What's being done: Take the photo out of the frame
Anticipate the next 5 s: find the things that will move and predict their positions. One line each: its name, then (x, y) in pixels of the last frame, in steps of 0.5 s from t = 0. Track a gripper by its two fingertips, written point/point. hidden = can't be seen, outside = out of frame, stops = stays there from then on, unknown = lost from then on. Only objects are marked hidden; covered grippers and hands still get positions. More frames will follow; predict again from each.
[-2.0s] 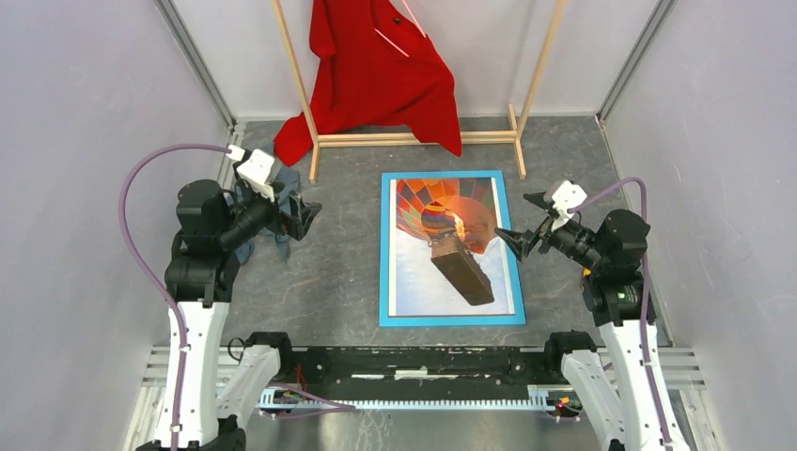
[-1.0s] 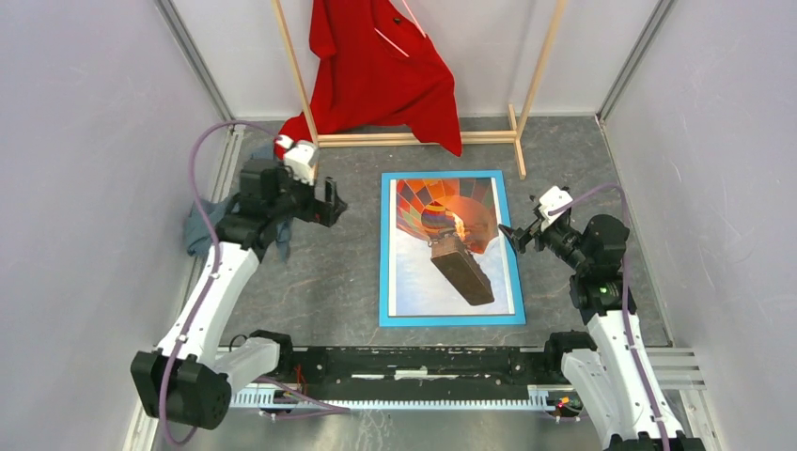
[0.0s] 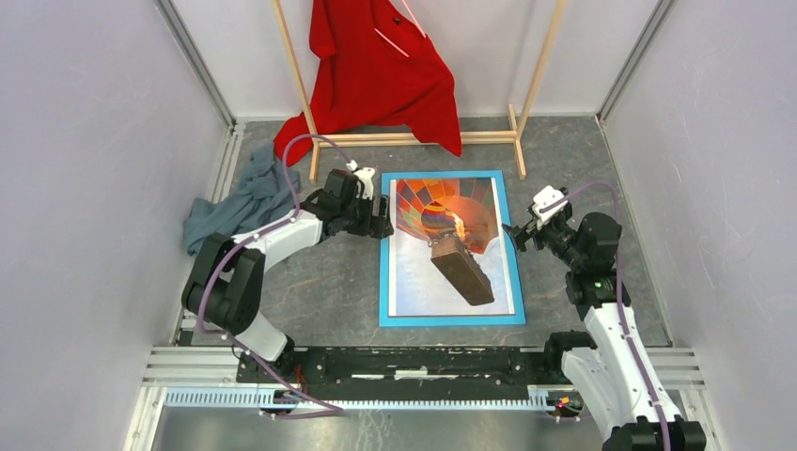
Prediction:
robot's left gripper: (367, 226)/(392, 231) (373, 229)/(397, 234) (375, 234)/(399, 239) (376, 237)/(400, 242) (378, 238)/(401, 244) (382, 239)/(401, 243) (382, 239)/(398, 242) (378, 236)/(394, 239) stops
robot's right gripper: (504, 223)/(533, 198) (507, 227)/(536, 210) (502, 249)/(527, 236) (497, 256)/(521, 245) (495, 256)/(518, 246) (490, 258)/(511, 248) (491, 260)/(510, 250) (490, 252)/(506, 238) (491, 249)/(503, 227) (490, 246)/(502, 227) (487, 248)/(503, 236)

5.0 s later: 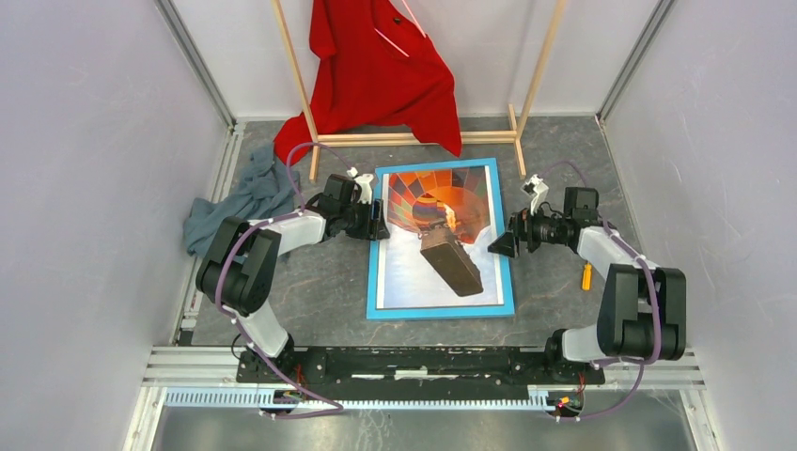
robot's left gripper: (375, 234)/(390, 236) (375, 234)/(387, 236) (372, 236)/(393, 239) (411, 232)/(427, 258) (448, 291)/(450, 318) (458, 303)/(458, 327) (455, 306)/(455, 325) (457, 313)/(457, 319) (456, 308)/(456, 313) stops
robot's right gripper: (487, 247)/(503, 235) (487, 251)/(502, 242) (487, 248)/(503, 239) (496, 244)/(514, 237) (513, 236)/(535, 230) (514, 235)/(537, 229) (514, 235)/(537, 229) (514, 235)/(536, 229) (507, 241)/(526, 239) (497, 248)/(510, 249) (493, 250)/(500, 253)

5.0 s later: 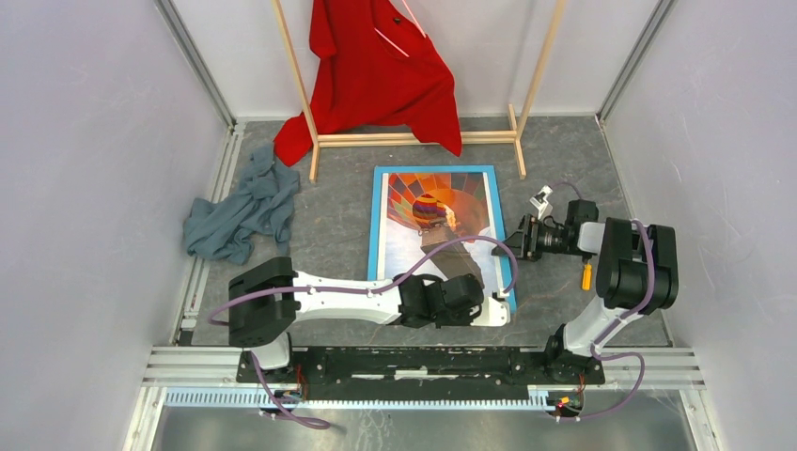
blue picture frame with balloon photo: (438, 239) (437, 237) (436, 233) (441, 234) (448, 237) (464, 234) (482, 230) (491, 229) (484, 234) (479, 237) (475, 239)
robot's left gripper: (458, 303)/(458, 309) (457, 301)/(457, 307) (454, 301)/(455, 308) (450, 267)/(456, 303) (393, 183)/(418, 214) (389, 181)/(416, 209) (394, 179)/(421, 207) (399, 190)/(425, 216) (384, 178)/(414, 197) (379, 187)/(408, 204) (377, 191)/(404, 209)
robot's right gripper: (493, 251)/(499, 253) (493, 250)/(497, 252) (494, 248)/(496, 249) (496, 244)/(498, 244) (504, 242)/(507, 241) (529, 220)/(535, 217) (534, 199)/(540, 196) (535, 197)/(539, 193) (528, 208)/(532, 201) (521, 211)/(524, 204) (516, 210)/(520, 203)

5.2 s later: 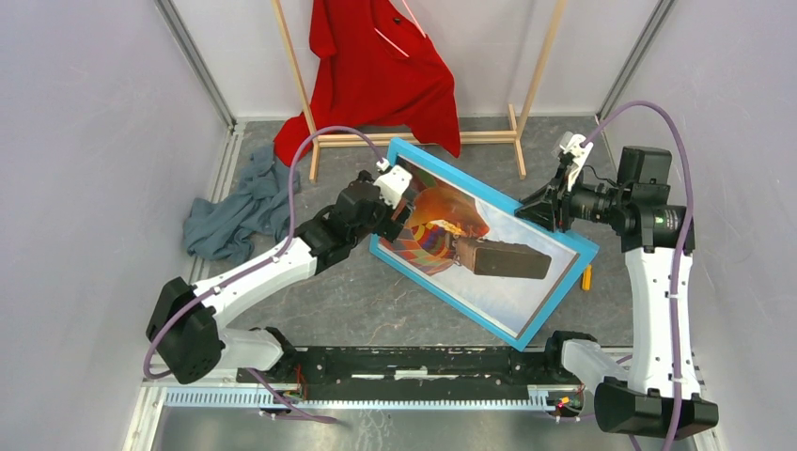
blue picture frame with balloon photo: (473, 239) (469, 240) (465, 241) (463, 243) (458, 240) (459, 232) (463, 227) (464, 227) (465, 226) (480, 218) (508, 201)
robot's left gripper: (374, 196)/(401, 216) (367, 213)/(392, 235) (362, 224)/(384, 250) (362, 235)/(378, 265) (381, 260)/(390, 292) (385, 246)/(398, 274) (392, 237)/(406, 263) (393, 236)/(406, 261) (392, 234)/(406, 259) (389, 220)/(405, 245) (376, 193)/(402, 217)
robot's right gripper: (516, 209)/(519, 202) (506, 206)/(510, 199) (501, 203)/(504, 197) (501, 197)/(504, 191) (496, 195)/(499, 190) (497, 193)/(500, 188) (498, 195)/(501, 188) (494, 203)/(498, 192) (499, 205)/(501, 199) (509, 204)/(513, 198) (531, 189)/(538, 184)

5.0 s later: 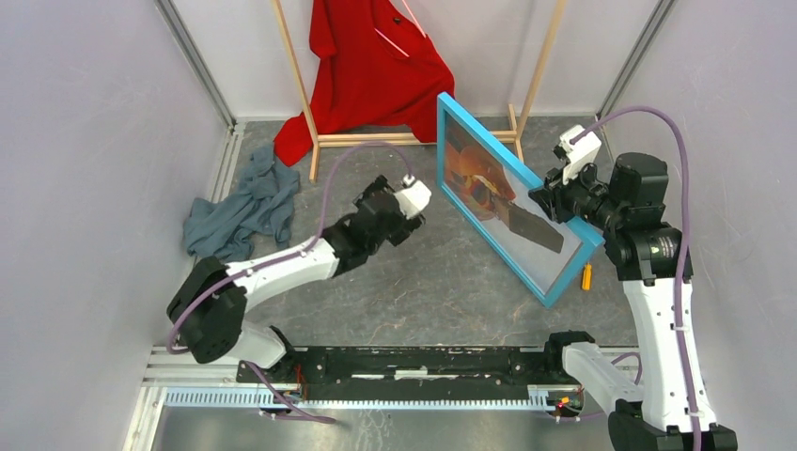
blue picture frame with balloon photo: (508, 201) (508, 195) (504, 195) (493, 191) (482, 192) (478, 195) (477, 200) (476, 205) (473, 214) stops
robot's left gripper: (376, 194)/(401, 218) (407, 188)/(433, 202) (430, 193)/(451, 196) (439, 176)/(457, 166) (441, 165)/(458, 151) (433, 175)/(451, 160) (418, 185)/(435, 169) (413, 196)/(430, 179) (407, 210)/(420, 195) stops
robot's right gripper: (531, 189)/(538, 184) (536, 184)/(543, 180) (522, 184)/(529, 179) (512, 183)/(519, 178) (499, 190)/(505, 183) (490, 199)/(496, 192) (484, 211)/(488, 204) (480, 224)/(484, 217) (472, 251)/(474, 246) stops

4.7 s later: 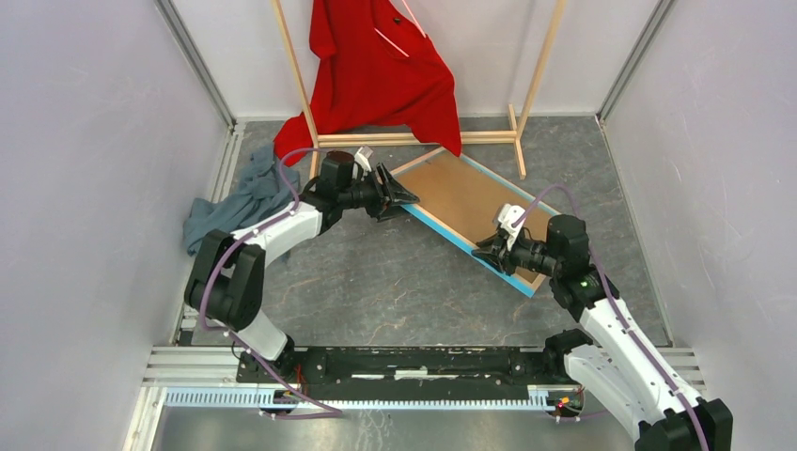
blue picture frame with balloon photo: (474, 219) (474, 219) (472, 219) (468, 220) (458, 224) (451, 227) (446, 231) (442, 234) stops
robot's left gripper: (408, 209)/(417, 198) (409, 209)/(418, 199) (411, 202)/(415, 196) (403, 196)/(406, 190) (385, 201)/(388, 195) (374, 209)/(378, 203) (365, 221)/(369, 216) (358, 226)/(365, 220) (352, 227)/(362, 217) (349, 222)/(366, 208) (349, 220)/(368, 206)
robot's right gripper: (472, 251)/(474, 246) (471, 252)/(474, 247) (471, 250)/(473, 244) (462, 276)/(472, 246) (466, 253)/(478, 219) (495, 224)/(519, 207) (506, 227)/(532, 220) (500, 234)/(524, 228) (500, 239)/(521, 231) (501, 245)/(521, 236) (501, 246)/(522, 236)

